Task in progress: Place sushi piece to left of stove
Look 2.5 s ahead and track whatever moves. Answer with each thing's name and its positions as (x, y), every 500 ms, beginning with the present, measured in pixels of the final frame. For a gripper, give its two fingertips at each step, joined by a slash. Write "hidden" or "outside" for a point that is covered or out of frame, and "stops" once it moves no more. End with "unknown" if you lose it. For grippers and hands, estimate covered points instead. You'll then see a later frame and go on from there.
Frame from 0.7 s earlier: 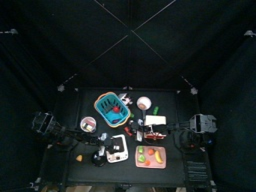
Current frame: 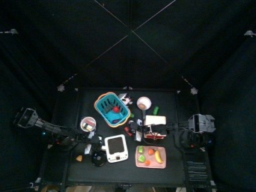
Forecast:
white sushi piece: (103, 148) (101, 147) (99, 146) stops
robot's left gripper: (104, 145)/(102, 152) (98, 146)/(97, 152) (98, 145)/(97, 151) (99, 142)/(98, 148) (98, 142)/(97, 149) (99, 143)/(98, 150)

